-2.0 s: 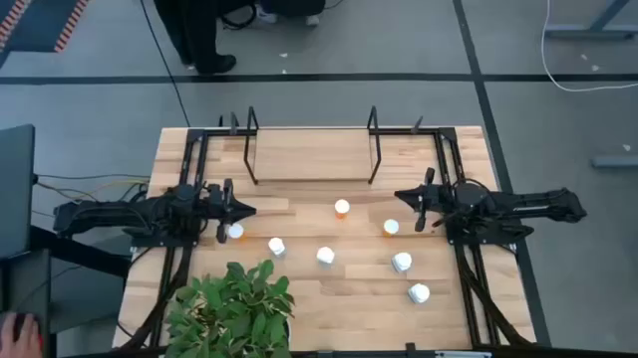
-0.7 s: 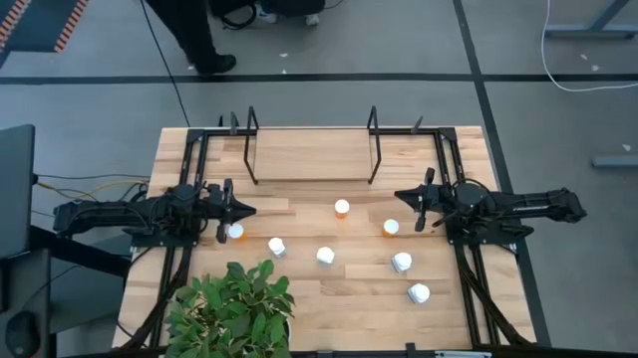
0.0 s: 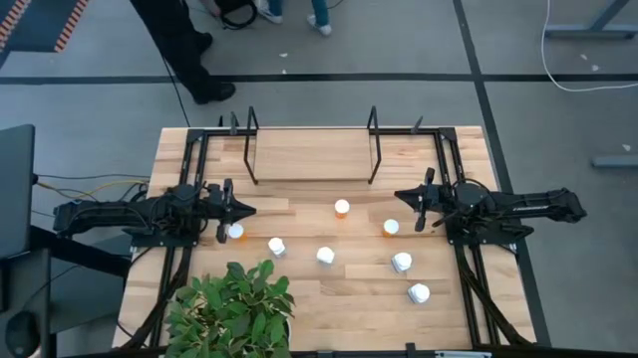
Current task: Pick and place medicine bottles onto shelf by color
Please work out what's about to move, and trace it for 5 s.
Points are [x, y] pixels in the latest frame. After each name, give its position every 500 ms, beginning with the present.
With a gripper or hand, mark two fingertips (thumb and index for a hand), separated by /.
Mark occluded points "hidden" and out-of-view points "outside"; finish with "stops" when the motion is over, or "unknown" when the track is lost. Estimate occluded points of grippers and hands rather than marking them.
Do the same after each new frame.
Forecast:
robot's left gripper: [256, 210]/[256, 212] [255, 200]/[255, 202] [246, 169]/[250, 185] [251, 159]/[256, 175] [264, 179]/[266, 196] stops
robot's right gripper: [394, 193]/[394, 192] [394, 193]/[394, 191] [395, 188]/[395, 187] [381, 191]/[385, 177] [348, 213]/[352, 193] [346, 211]/[351, 192] [345, 211]/[350, 193] [342, 216]/[346, 198] [339, 217]/[343, 199] [340, 215]/[343, 201] [334, 206]/[337, 192]

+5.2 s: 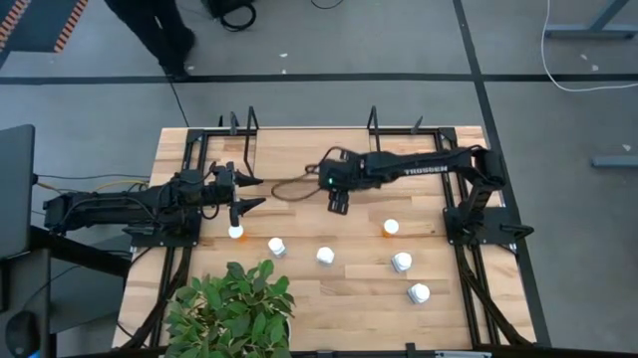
orange pill bottle with white cap: hidden hidden hidden hidden [345, 137] [326, 130] [338, 132] [346, 140] [344, 136] [342, 144] [344, 145]
hand on the right: outside outside [390, 348]/[402, 337] [390, 339]/[402, 328] [381, 338]/[394, 328] [366, 343]/[379, 331] [378, 340]/[392, 329] [383, 341]/[397, 331] [378, 342]/[393, 331] [366, 353]/[377, 346] [368, 352]/[379, 344]
robot's right gripper: [331, 190]/[335, 176] [345, 152]/[350, 140] [349, 142]/[352, 129] [347, 139]/[351, 127] [344, 141]/[348, 129] [322, 130]/[327, 117] [338, 136]/[343, 125] [342, 145]/[348, 133] [339, 141]/[347, 125] [325, 147]/[330, 131] [334, 134]/[334, 134]

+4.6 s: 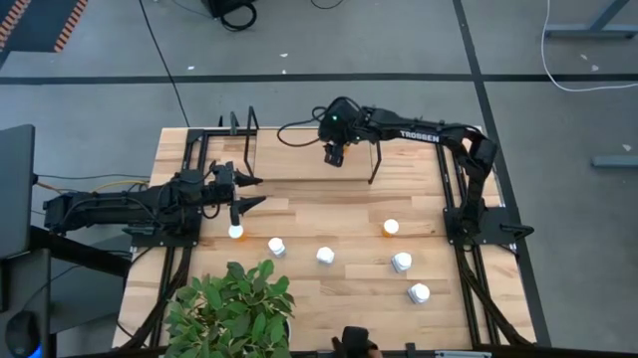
orange pill bottle with white cap: [342, 146] [345, 144] hidden [345, 144] [350, 142] hidden hidden hidden hidden [356, 135] [356, 135]
hand on the right: [363, 356]/[374, 350] [370, 351]/[381, 342] [365, 347]/[375, 337] [365, 344]/[375, 334] [372, 342]/[382, 332] outside outside outside outside outside outside
robot's left gripper: [263, 181]/[266, 197] [263, 181]/[266, 198] [262, 177]/[266, 194] [259, 166]/[265, 182] [259, 168]/[265, 184] [259, 168]/[265, 184] [259, 168]/[265, 184] [260, 173]/[266, 189] [263, 188]/[266, 204] stops
robot's right gripper: [324, 147]/[328, 134] [336, 135]/[336, 135] [333, 134]/[333, 134] [332, 138]/[332, 138] [338, 137]/[338, 137] [340, 134]/[340, 134] [340, 160]/[340, 160] [335, 214]/[335, 213] [347, 239]/[349, 231] [371, 241]/[374, 223] [334, 261]/[336, 240]

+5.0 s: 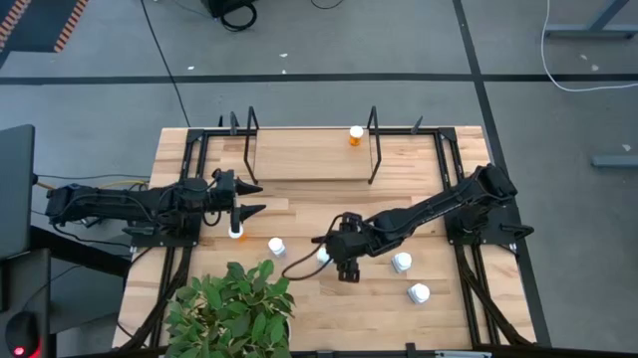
robot's right gripper: [334, 261]/[336, 240] [324, 263]/[325, 242] [324, 264]/[326, 243] [324, 261]/[326, 241] [325, 258]/[326, 245] [326, 247]/[328, 235] [336, 198]/[340, 186] [346, 163]/[353, 154] [348, 164]/[356, 155] [348, 164]/[358, 153] [347, 161]/[357, 149]

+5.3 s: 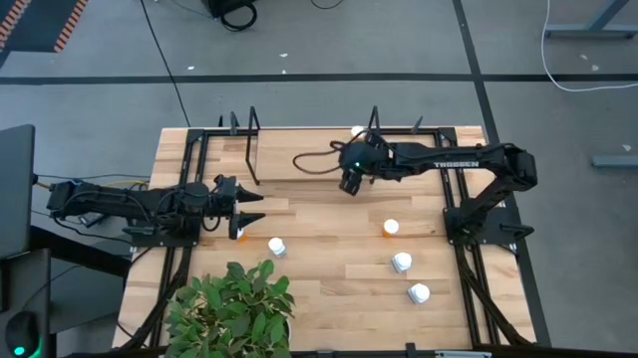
white medicine bottle: [401, 263] [401, 263] [401, 263] [401, 263] hidden hidden hidden hidden hidden [347, 224] [337, 183]
robot's right gripper: [343, 169]/[350, 154] [374, 216]/[379, 200] [393, 230]/[399, 210] [390, 232]/[397, 212] [402, 264]/[411, 245] [397, 270]/[407, 251] [403, 269]/[412, 249] [402, 266]/[408, 252] [387, 270]/[390, 257] [346, 229]/[348, 216] [317, 163]/[319, 151]

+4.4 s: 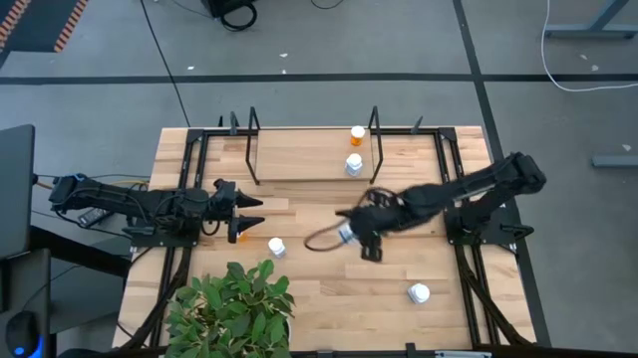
white medicine bottle: [349, 232] [339, 191] [329, 150] [324, 126] [328, 134] hidden [330, 138] stops
hand on the right: outside outside outside [353, 340]/[367, 330] [356, 343]/[370, 334] [356, 342]/[371, 330] [359, 340]/[374, 329] [366, 348]/[380, 338] outside outside outside
robot's right gripper: [356, 238]/[357, 225] [321, 176]/[323, 163] [319, 138]/[322, 127] [324, 134]/[328, 124] [329, 141]/[333, 130] [328, 142]/[332, 131] [331, 143]/[336, 130] [333, 141]/[339, 127] [323, 165]/[326, 149] [357, 222]/[356, 205] [386, 228]/[390, 213]

